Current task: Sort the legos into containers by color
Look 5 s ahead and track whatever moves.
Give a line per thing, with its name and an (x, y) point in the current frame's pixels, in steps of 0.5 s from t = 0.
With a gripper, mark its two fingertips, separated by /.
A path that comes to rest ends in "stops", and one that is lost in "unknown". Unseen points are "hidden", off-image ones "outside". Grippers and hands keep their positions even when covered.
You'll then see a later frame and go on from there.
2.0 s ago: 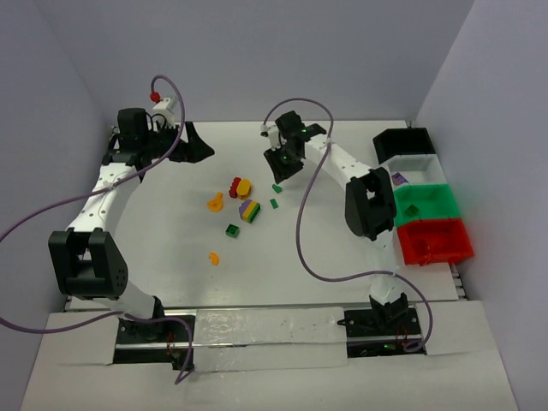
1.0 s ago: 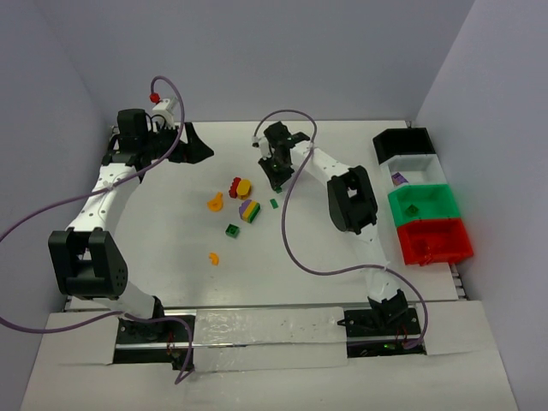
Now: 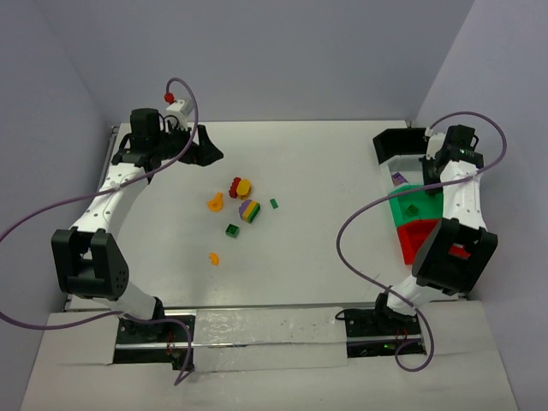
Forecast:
flat green lego tile: (274, 203) (274, 203) (274, 203) (274, 203) (274, 203) (340, 179) hidden hidden hidden hidden hidden
robot's left gripper: (203, 149)/(223, 154) (202, 149)/(222, 154) (196, 148)/(216, 151) (183, 149)/(204, 149) (183, 149)/(204, 149) (184, 151)/(205, 152) (199, 159)/(219, 165) (207, 193)/(222, 208) (226, 218)/(231, 241) (236, 219)/(232, 241) (235, 229)/(232, 241)
robot's right gripper: (427, 192)/(431, 192) (416, 196)/(434, 194) (307, 192)/(320, 185) (264, 207)/(276, 200) (270, 207)/(277, 203) (331, 182)/(334, 182) (427, 192)/(431, 192) (412, 203)/(434, 202) (384, 181)/(412, 178) (366, 182)/(391, 180) (361, 182)/(385, 180)

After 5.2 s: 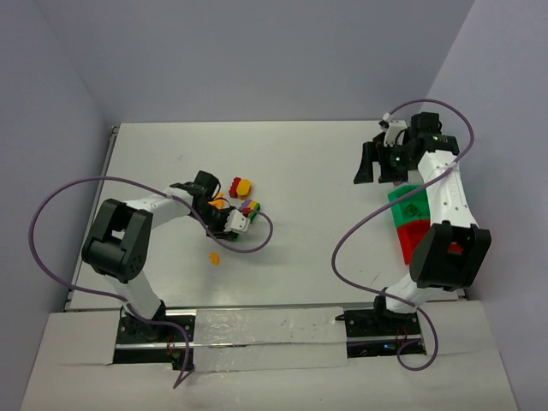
square green lego brick: (232, 234) (258, 192) (276, 184) (289, 192) (295, 195) (355, 195) (431, 195) (426, 203) stops
robot's left gripper: (236, 232)/(233, 240) (259, 181)/(261, 190) (282, 182)/(285, 191) (288, 187)/(291, 196) (290, 188)/(292, 197) (243, 159)/(258, 178) (216, 163)/(236, 178) (197, 175)/(219, 186) (194, 239)/(197, 263) (213, 246)/(206, 266) (220, 250)/(213, 263)
robot's right gripper: (355, 182)/(377, 181) (320, 193)/(332, 197) (293, 189)/(301, 193) (286, 188)/(291, 192) (287, 189)/(289, 191) (381, 175)/(387, 176) (428, 194)/(436, 195) (424, 194)/(445, 195) (399, 189)/(427, 188) (363, 181)/(387, 179) (361, 180)/(385, 178)

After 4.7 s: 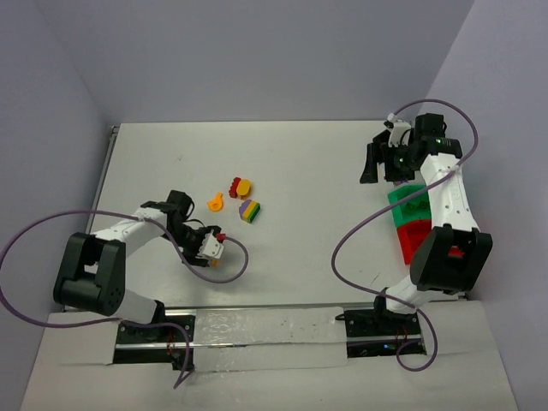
curved orange lego piece: (214, 259) (217, 255) (229, 229) (253, 194) (268, 186) (320, 202) (360, 211) (375, 215) stops
robot's left gripper: (217, 246)/(209, 266) (218, 250)/(214, 259) (222, 246)/(221, 249) (256, 181)/(257, 184) (264, 179)/(266, 182) (271, 186)/(271, 186) (250, 178)/(261, 190) (233, 170)/(250, 185) stops
robot's right gripper: (361, 181)/(386, 179) (360, 179)/(384, 178) (349, 178)/(370, 178) (301, 178)/(313, 180) (283, 184)/(290, 188) (273, 184)/(280, 190) (323, 177)/(339, 175) (369, 189)/(381, 183) (369, 208)/(380, 201) (366, 215)/(376, 208) (370, 219)/(380, 213)

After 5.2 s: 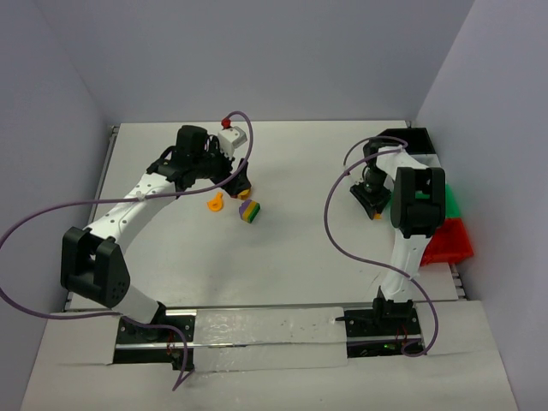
curved orange lego piece: (376, 215) (366, 201) (381, 127) (398, 139) (389, 151) (389, 151) (389, 151) (389, 151) (389, 151) hidden hidden
robot's left gripper: (233, 170)/(250, 185) (233, 169)/(251, 185) (232, 161)/(252, 175) (219, 154)/(241, 164) (185, 174)/(207, 181) (194, 192)/(210, 205) (215, 196)/(227, 209) (212, 196)/(222, 205) (214, 202)/(219, 207) (210, 183)/(223, 194) (206, 201)/(209, 220)
robot's right gripper: (371, 219)/(378, 214) (362, 202)/(366, 200) (376, 125)/(382, 123) (394, 135)/(404, 133) (387, 139)/(407, 135) (354, 126)/(380, 121) (344, 133)/(369, 129) (342, 135)/(367, 131) (317, 146)/(340, 142) (301, 153)/(320, 154) (301, 154)/(320, 155)

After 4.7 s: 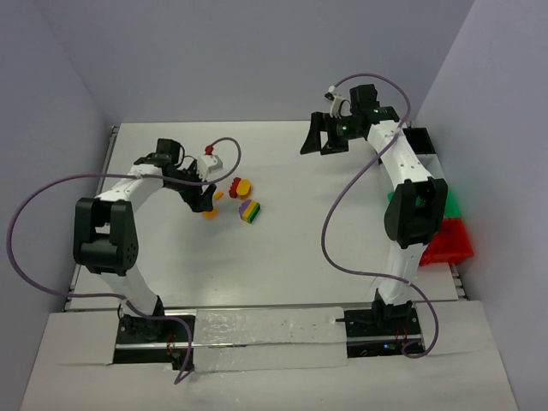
rounded orange lego piece: (210, 212) (210, 212) (210, 213) (210, 214) (210, 214) (211, 209) (242, 180) (252, 177) hidden (285, 164) (354, 136)
robot's left gripper: (203, 193)/(213, 209) (208, 205)/(208, 224) (212, 208)/(210, 222) (214, 207)/(212, 218) (212, 210)/(210, 222) (213, 207)/(212, 216) (243, 174)/(246, 185) (253, 174)/(256, 185) (257, 174)/(260, 184) (251, 163)/(261, 187) (208, 152)/(231, 164)
robot's right gripper: (301, 152)/(319, 153) (302, 156)/(320, 156) (302, 155)/(321, 154) (303, 155)/(322, 154) (303, 156)/(321, 155) (299, 160)/(316, 161) (273, 165)/(286, 171) (259, 170)/(268, 178) (254, 179)/(258, 183) (263, 176)/(264, 177) (369, 127)/(371, 127)

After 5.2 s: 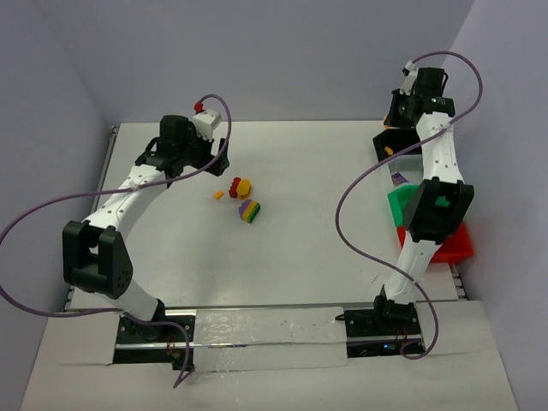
rounded orange lego piece: (389, 122) (396, 128) (397, 139) (397, 152) stops
small orange lego tile: (218, 195) (218, 195) (218, 195) (218, 195) (218, 195) (219, 196) (236, 180) (248, 180) (252, 184) (253, 186) (273, 168)
robot's left gripper: (205, 153)/(228, 164) (195, 158)/(219, 165) (190, 169)/(214, 174) (198, 180)/(216, 185) (211, 190)/(221, 194) (220, 194)/(220, 194) (236, 169)/(236, 169) (248, 182)/(248, 182) (252, 185)/(252, 185) (252, 186)/(252, 186) (245, 175)/(258, 194)
robot's right gripper: (386, 123)/(388, 123) (397, 126)/(399, 126) (393, 137)/(399, 137) (382, 140)/(402, 140) (366, 112)/(393, 113) (352, 122)/(378, 124) (281, 155)/(295, 160) (256, 173)/(263, 178) (251, 180)/(255, 183) (250, 182)/(253, 184) (253, 184)/(253, 184)

